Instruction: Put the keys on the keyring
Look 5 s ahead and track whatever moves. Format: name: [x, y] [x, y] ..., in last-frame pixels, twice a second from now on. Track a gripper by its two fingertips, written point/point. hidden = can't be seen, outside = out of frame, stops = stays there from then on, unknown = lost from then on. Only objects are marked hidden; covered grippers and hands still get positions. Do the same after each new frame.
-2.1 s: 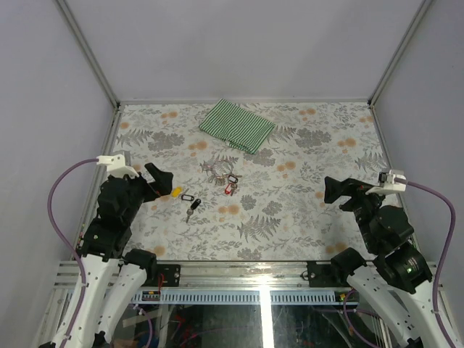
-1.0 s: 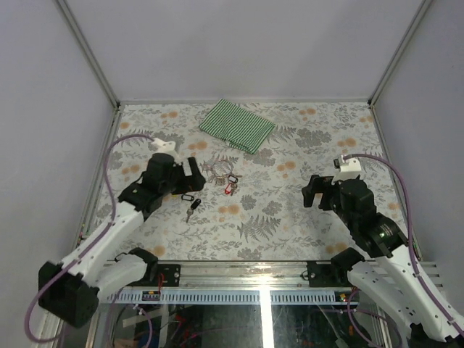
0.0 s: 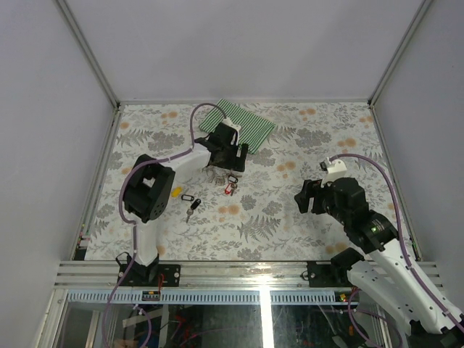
large metal keyring with clips and tags: [223, 174] [223, 174] [227, 195] [226, 204] stops
robot's left gripper: [223, 164]/[242, 168] [225, 168]/[244, 172] [229, 192]/[248, 198] [223, 179]/[244, 186] [185, 181]/[208, 182] [170, 176]/[195, 176] stops
robot's right gripper: [295, 197]/[314, 194] [293, 198]/[312, 194] [293, 198]/[312, 194] [286, 200]/[302, 197] [259, 194]/[269, 190] [225, 182]/[231, 179] [215, 184]/[219, 182] [215, 186]/[219, 185] [216, 185]/[219, 184] [218, 188]/[223, 186] [221, 190]/[227, 187]

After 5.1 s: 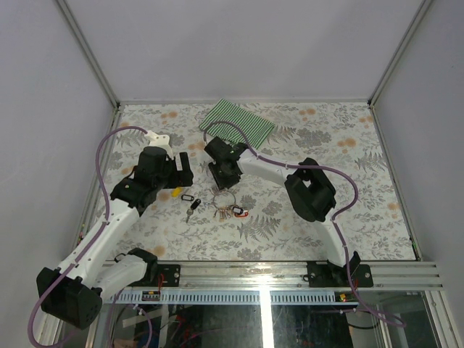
large metal keyring with clips and tags: [226, 204] [226, 204] [227, 205] [234, 202] [237, 186] [238, 176] [235, 173] [232, 170] [241, 185] [242, 177] [241, 175]
robot's left gripper: [168, 175]/[192, 174] [168, 175]/[192, 174] [168, 175]/[191, 173] [168, 173]/[192, 172] [186, 161]/[208, 166] [217, 158]/[231, 170] [231, 163]/[234, 166] [231, 160]/[231, 160] [242, 173]/[243, 174] [241, 166]/[242, 167] [239, 162]/[239, 164]
robot's right gripper: [222, 190]/[228, 188] [231, 195]/[235, 192] [236, 195]/[236, 195] [242, 190]/[242, 190] [249, 175]/[249, 175] [249, 166]/[249, 166] [246, 164]/[246, 164] [248, 163]/[256, 155] [253, 175]/[262, 162] [275, 183]/[284, 167] [274, 186]/[283, 171]

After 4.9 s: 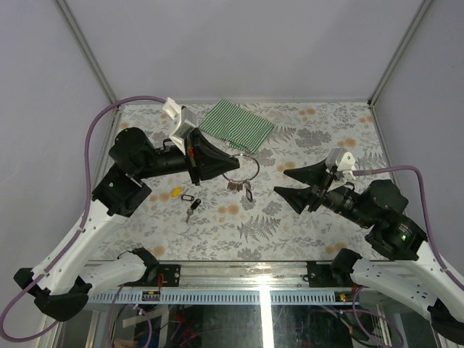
large metal keyring with clips and tags: [241, 173] [239, 180] [238, 171] [239, 175] [241, 179] [239, 171] [246, 163] [254, 153] [261, 145] stops
robot's left gripper: [240, 162]/[240, 163] [237, 167]/[237, 169] [236, 160]/[237, 162] [238, 162]/[238, 163] [241, 167]/[241, 168] [243, 160]/[243, 161] [239, 157]/[241, 161] [224, 154]/[231, 167] [220, 158]/[230, 167] [228, 160]/[239, 169] [233, 155]/[244, 163]
robot's right gripper: [274, 186]/[283, 171] [274, 187]/[284, 171] [272, 185]/[278, 173] [268, 172]/[280, 153] [250, 168]/[259, 152] [250, 161]/[250, 161] [247, 158]/[247, 158] [260, 152]/[260, 152] [275, 136]/[275, 136] [276, 136]/[276, 136] [272, 139]/[272, 139]

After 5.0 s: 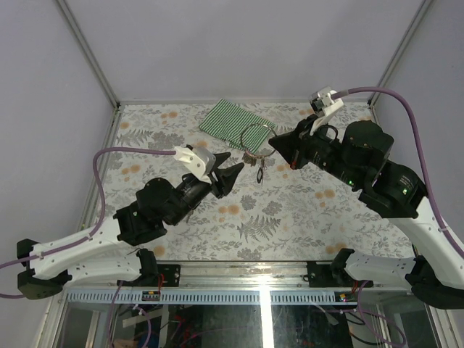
robot's left gripper: [233, 155]/[244, 163] [235, 155]/[243, 161] [238, 154]/[245, 159] [238, 152]/[243, 156] [236, 152]/[242, 158] [234, 152]/[240, 157] [239, 155]/[244, 158] [241, 155]/[245, 158] [240, 154]/[244, 158] [243, 154]/[244, 155] [239, 152]/[240, 152]

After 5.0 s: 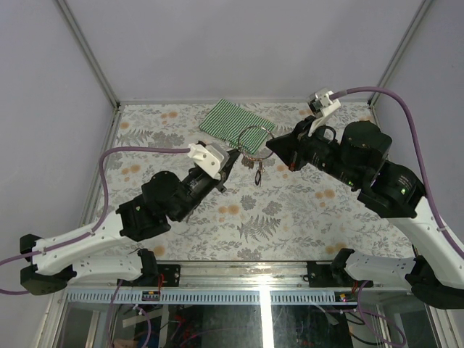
large metal keyring with clips and tags: [256, 149] [255, 154] [250, 163] [233, 164] [216, 166] [228, 185] [237, 198] [230, 189] [230, 176] [232, 178] [229, 175]
robot's left gripper: [239, 151]/[240, 152] [236, 152]/[237, 153] [228, 158]/[229, 159] [221, 157]/[222, 158] [212, 153]/[212, 153] [224, 165]/[224, 166] [231, 176]/[231, 177] [228, 169]/[228, 169] [223, 159]/[222, 159] [223, 156]/[223, 156] [225, 155]/[224, 155]
robot's right gripper: [269, 141]/[269, 141] [268, 145]/[268, 145] [263, 155]/[263, 155] [253, 166]/[254, 165] [253, 172]/[255, 168] [255, 176]/[260, 170] [246, 176]/[253, 164] [240, 178]/[247, 167] [243, 176]/[251, 164] [240, 169]/[248, 157] [233, 164]/[238, 156]

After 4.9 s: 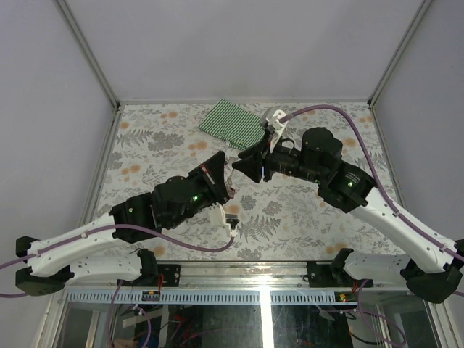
large metal keyring with clips and tags: [229, 175] [227, 175] [230, 177] [231, 175] [232, 173] [236, 167] [239, 163] [240, 160] stops
robot's left gripper: [224, 155]/[224, 155] [225, 156]/[225, 157] [225, 157]/[224, 157] [224, 157]/[223, 157] [226, 154]/[225, 155] [232, 148]/[232, 148] [235, 141]/[235, 142] stops
robot's right gripper: [233, 164]/[239, 155] [228, 166]/[232, 159] [226, 164]/[228, 160] [224, 162]/[225, 161] [242, 164]/[250, 158] [245, 150]/[248, 151] [241, 151]/[242, 154] [244, 147]/[244, 149] [244, 144]/[243, 147] [241, 143]/[241, 145] [240, 142]/[240, 144]

